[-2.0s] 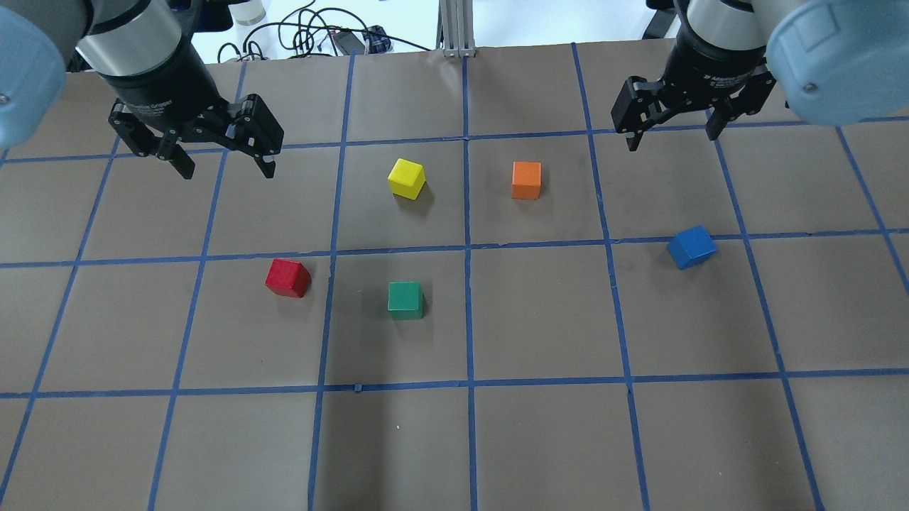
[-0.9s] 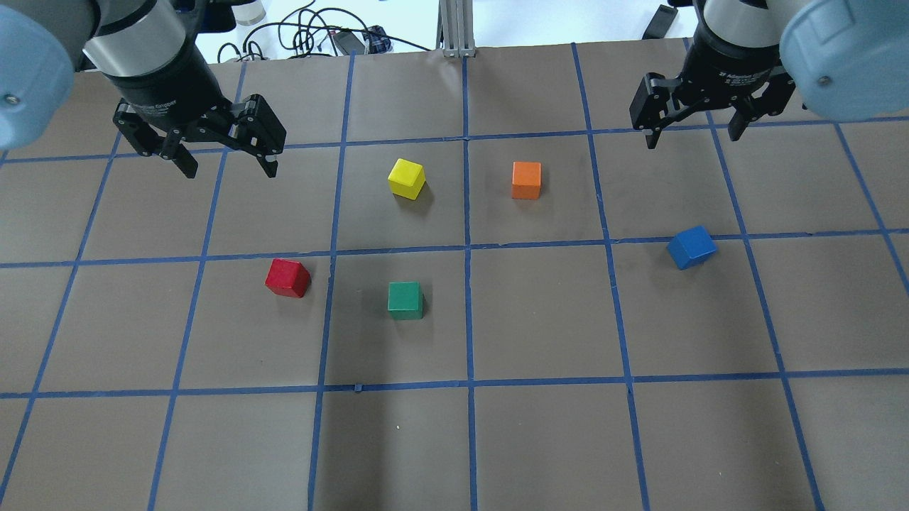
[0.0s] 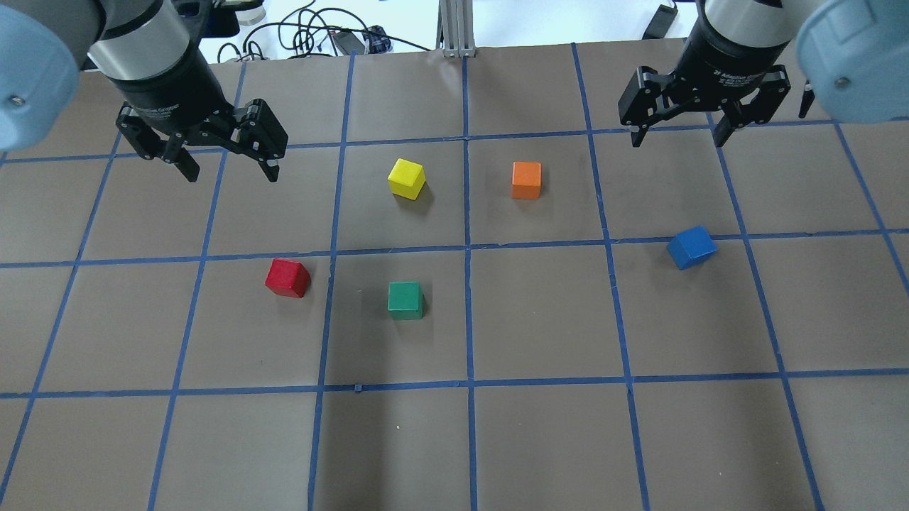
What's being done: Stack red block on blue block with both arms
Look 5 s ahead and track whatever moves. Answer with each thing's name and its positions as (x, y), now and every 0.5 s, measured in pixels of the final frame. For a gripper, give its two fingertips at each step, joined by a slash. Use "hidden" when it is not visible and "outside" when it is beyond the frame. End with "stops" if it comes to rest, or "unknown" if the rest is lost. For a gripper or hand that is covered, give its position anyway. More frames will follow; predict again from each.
red block: (288, 278) (288, 278) (288, 278) (288, 278) (288, 278) (290, 275) (326, 232) (418, 217) (464, 230) stops
robot's left gripper: (200, 177)/(273, 176) (215, 197)/(282, 200) (224, 228)/(279, 239) (247, 262)/(295, 272) (264, 275)/(310, 285) (279, 271)/(306, 276) (336, 217)/(365, 218) (432, 210)/(460, 210) (452, 232)/(481, 233) (430, 212)/(479, 214) (359, 168)/(415, 171)
robot's right gripper: (637, 140)/(713, 140) (638, 140)/(713, 140) (640, 141)/(715, 141) (642, 141)/(718, 141) (642, 141)/(718, 141) (643, 141)/(718, 140) (650, 139)/(726, 140) (663, 134)/(739, 137) (667, 132)/(743, 135) (667, 132)/(742, 135) (661, 137)/(735, 141)

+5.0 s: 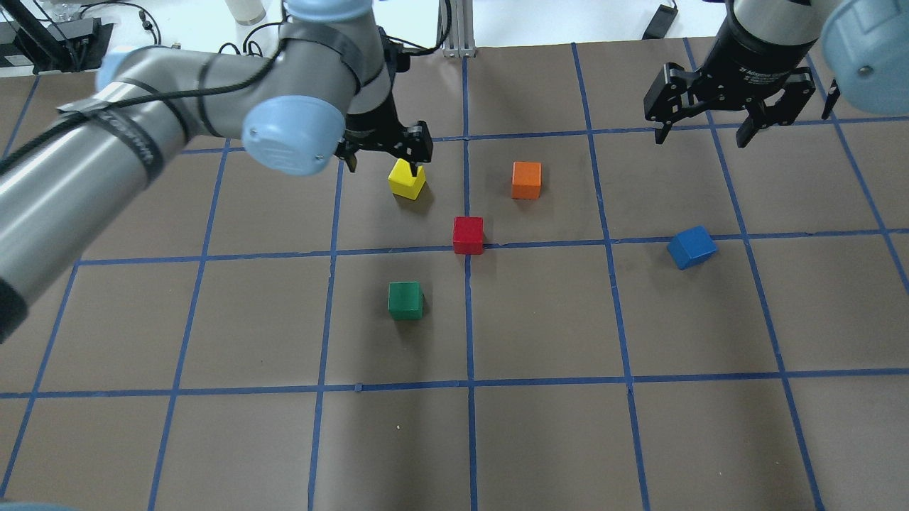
red block: (469, 236) (469, 236) (469, 236) (469, 236) (469, 236) (469, 236) (477, 228) (491, 214) (506, 200) (560, 199) (642, 207)
robot's left gripper: (354, 167)/(410, 170) (237, 151)/(304, 154) (209, 157)/(282, 159) (210, 159)/(283, 161) stops
robot's right gripper: (660, 137)/(735, 141) (612, 139)/(681, 139) (529, 157)/(588, 153) (481, 185)/(536, 187) (453, 207)/(504, 208) (448, 225)/(497, 226) (448, 234)/(496, 235) (456, 236)/(485, 236) (467, 215)/(497, 215) (562, 176)/(596, 177) (661, 200)/(694, 195)

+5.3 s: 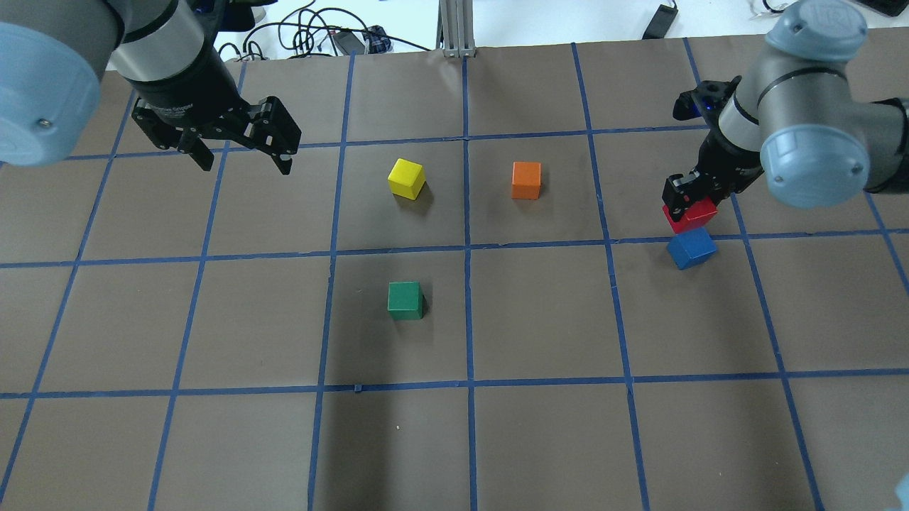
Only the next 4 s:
red block: (689, 212) (698, 226) stops
robot's right gripper: (675, 215)/(704, 207) (684, 230)/(712, 220) (688, 234)/(716, 223) (690, 236)/(718, 226) (688, 236)/(723, 224) (695, 221)/(745, 204) (720, 179)/(782, 167) (656, 156)/(725, 150) (640, 163)/(710, 159)

